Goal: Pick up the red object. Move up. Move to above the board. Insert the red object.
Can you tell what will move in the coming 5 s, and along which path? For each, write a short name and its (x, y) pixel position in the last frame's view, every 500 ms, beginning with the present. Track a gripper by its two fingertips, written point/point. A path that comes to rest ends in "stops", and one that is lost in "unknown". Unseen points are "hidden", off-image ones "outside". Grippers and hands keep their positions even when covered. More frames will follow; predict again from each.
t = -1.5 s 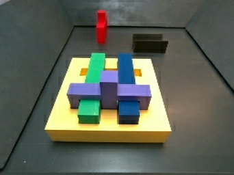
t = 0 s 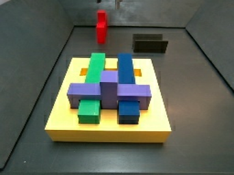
robot gripper: (99, 3)/(117, 9) (101, 2)/(114, 9) (103, 1)/(111, 9) (101, 6)/(104, 14) (101, 9)/(98, 17) (103, 12)/(100, 20) (104, 14)/(103, 22) (102, 15)/(101, 23) (102, 16)/(101, 22) stops

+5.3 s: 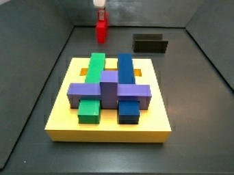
red three-pronged block: (102, 26) (103, 22) (100, 7) hidden hidden hidden (151, 1) (152, 1) (127, 0) (111, 1) (114, 17)
robot gripper: (102, 17)/(102, 20) (103, 13)/(103, 16) outside outside outside outside outside outside outside outside (105, 8)/(127, 9)

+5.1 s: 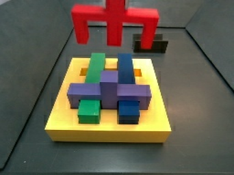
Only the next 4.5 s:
red three-pronged block: (115, 21) (114, 38) (113, 45) (112, 45) (112, 45) (111, 47) (111, 53) (110, 56) (110, 59) (110, 63)
robot gripper: (105, 8)/(127, 9) (104, 30)/(124, 30) (103, 37)/(122, 38) (103, 38)/(122, 38) (102, 38)/(121, 38) (102, 40)/(121, 41) (102, 47)/(120, 47) (102, 49)/(119, 50) (102, 54)/(119, 54) (102, 58)/(119, 58)

